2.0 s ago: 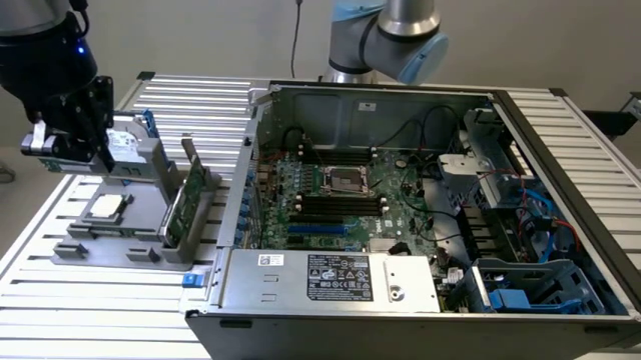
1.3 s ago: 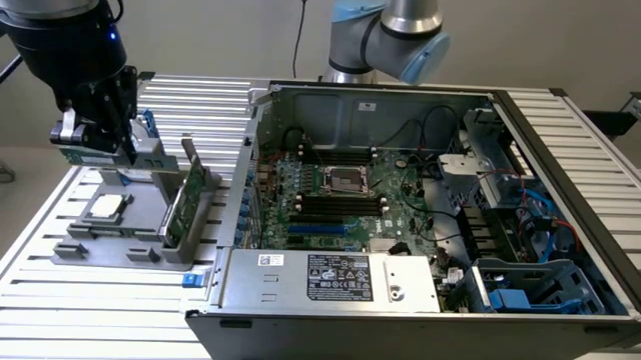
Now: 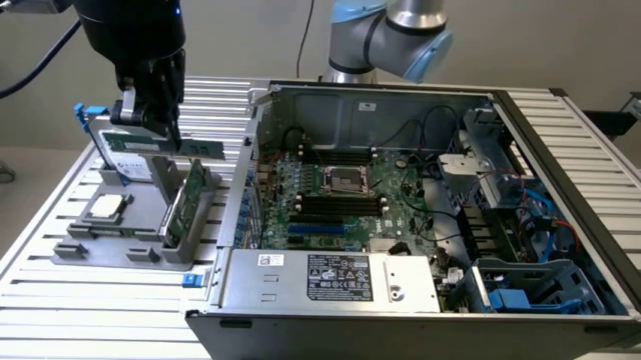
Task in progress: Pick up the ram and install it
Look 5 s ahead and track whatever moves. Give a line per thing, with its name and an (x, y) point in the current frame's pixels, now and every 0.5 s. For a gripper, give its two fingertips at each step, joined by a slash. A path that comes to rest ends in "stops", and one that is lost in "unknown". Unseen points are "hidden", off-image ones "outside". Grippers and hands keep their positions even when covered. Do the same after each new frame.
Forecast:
green RAM stick: (164, 146) (183, 142) (203, 140) (223, 138) (244, 138) (263, 136) (282, 134) (298, 132) (312, 130) (323, 127) (333, 125)
gripper: (173, 145)/(172, 147) (192, 141)/(191, 143) (212, 139)/(211, 141) (232, 138)/(231, 140) (251, 137)/(251, 139) (271, 136)/(271, 138) (290, 134)/(290, 137) (305, 132)/(305, 134) (319, 129)/(319, 131) (330, 126)/(330, 128) (339, 123)/(339, 125)

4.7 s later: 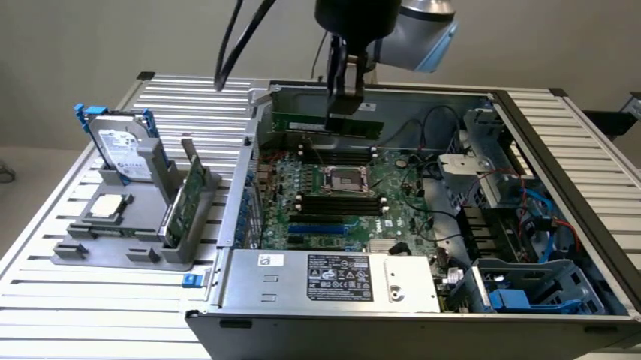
green RAM stick: (327, 126) (336, 124) (343, 122) (348, 121) (351, 121) (351, 123) (352, 128) (353, 134) (353, 138) (353, 143) (352, 147)
gripper: (333, 125)/(334, 127) (342, 122)/(342, 124) (349, 120)/(349, 121) (355, 118)/(355, 120) (356, 119)/(356, 121) (355, 122)/(356, 124) (356, 127)/(357, 129) (358, 132)/(358, 134) (358, 137)/(358, 139) (358, 142)/(358, 144) (357, 147)/(357, 149)

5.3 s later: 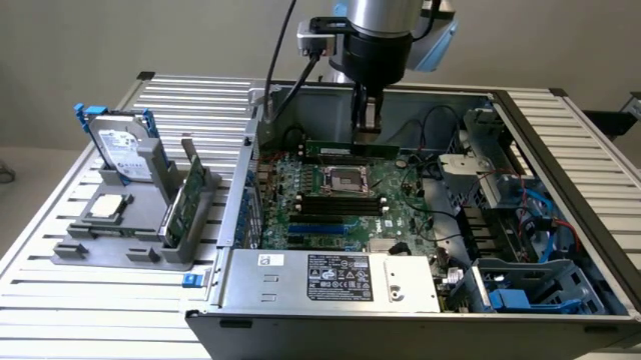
green RAM stick: (352, 150) (351, 152) (350, 154) (350, 157) (349, 157) (349, 157) (348, 158) (348, 160) (347, 163) (347, 168) (347, 174)
gripper: (356, 150)/(357, 151) (356, 154)/(356, 156) (355, 156)/(355, 158) (354, 156)/(355, 158) (354, 156)/(354, 158) (354, 156)/(354, 158) (353, 156)/(353, 158) (353, 158)/(353, 159) (352, 163)/(352, 165) (352, 169)/(352, 171) (351, 174)/(351, 176)

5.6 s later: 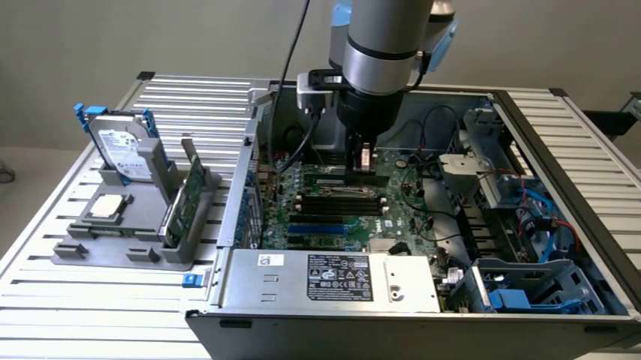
green RAM stick: (347, 180) (346, 186) (345, 190) (344, 195) (344, 199) stops
gripper: (350, 179)/(350, 181) (349, 184)/(350, 186) (349, 189)/(349, 190) (348, 193)/(349, 195) (348, 197)/(348, 198) (347, 200)/(347, 202) stops

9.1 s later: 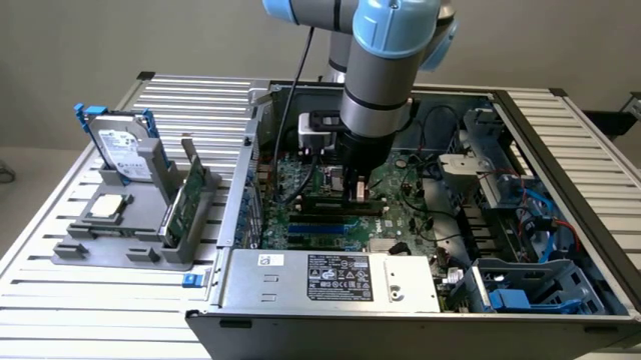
gripper: (347, 204)/(347, 206) (347, 201)/(348, 209) (347, 198)/(348, 209) (346, 193)/(347, 205) (345, 187)/(346, 199) (343, 189)/(344, 193) (343, 191)/(343, 191) stops

